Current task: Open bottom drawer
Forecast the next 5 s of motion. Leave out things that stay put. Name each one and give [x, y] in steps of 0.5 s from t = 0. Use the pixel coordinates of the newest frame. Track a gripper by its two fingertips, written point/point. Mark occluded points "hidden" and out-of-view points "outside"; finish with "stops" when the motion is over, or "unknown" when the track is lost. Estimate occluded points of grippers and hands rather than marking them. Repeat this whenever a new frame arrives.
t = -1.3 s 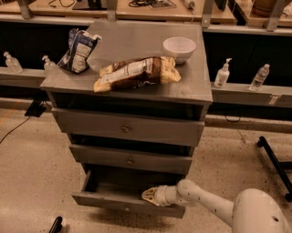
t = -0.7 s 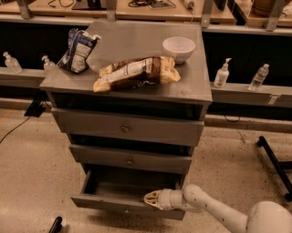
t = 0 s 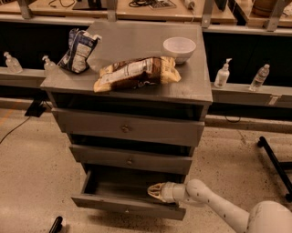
robot gripper: [148, 192]/[148, 189] [145, 192]/[145, 190] [142, 196]/[142, 193] [140, 200]/[140, 197] [141, 205]/[141, 202] [143, 204]/[144, 201] [146, 198]/[146, 196] [145, 194]/[145, 192] [140, 194]/[140, 192] [137, 199]/[137, 196] [139, 205]/[139, 203]

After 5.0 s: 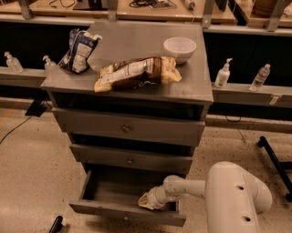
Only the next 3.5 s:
robot gripper: [139, 205]/[139, 203] [139, 207]/[139, 205] [140, 208]/[139, 206] [145, 205]/[145, 203] [145, 200]/[145, 197] [143, 197]/[143, 194] stops

